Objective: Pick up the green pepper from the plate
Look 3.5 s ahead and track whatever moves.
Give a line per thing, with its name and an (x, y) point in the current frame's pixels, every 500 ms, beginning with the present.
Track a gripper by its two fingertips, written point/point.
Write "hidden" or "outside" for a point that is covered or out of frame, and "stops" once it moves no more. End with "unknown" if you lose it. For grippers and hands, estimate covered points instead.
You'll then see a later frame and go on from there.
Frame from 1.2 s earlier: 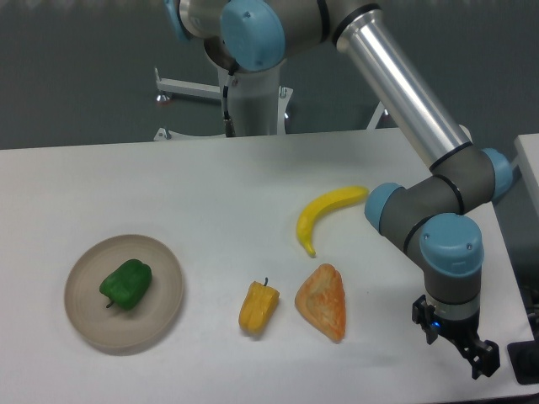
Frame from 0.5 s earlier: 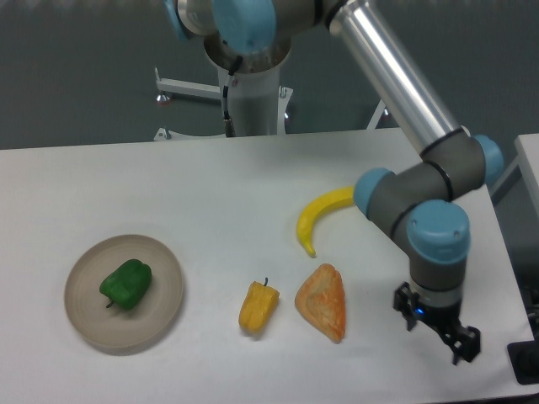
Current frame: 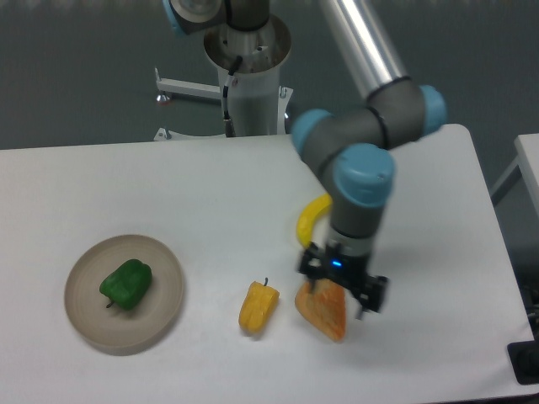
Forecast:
green pepper: (126, 284) (126, 284) (126, 284) (126, 284) (125, 284) (124, 284) (142, 287) (231, 287)
gripper: (367, 313)/(323, 289) (249, 285)/(203, 266) (178, 280)/(134, 261) (156, 284)/(116, 264) (149, 285)/(110, 264) (138, 283)/(119, 272) (140, 283)/(126, 275) (242, 285)/(227, 278)

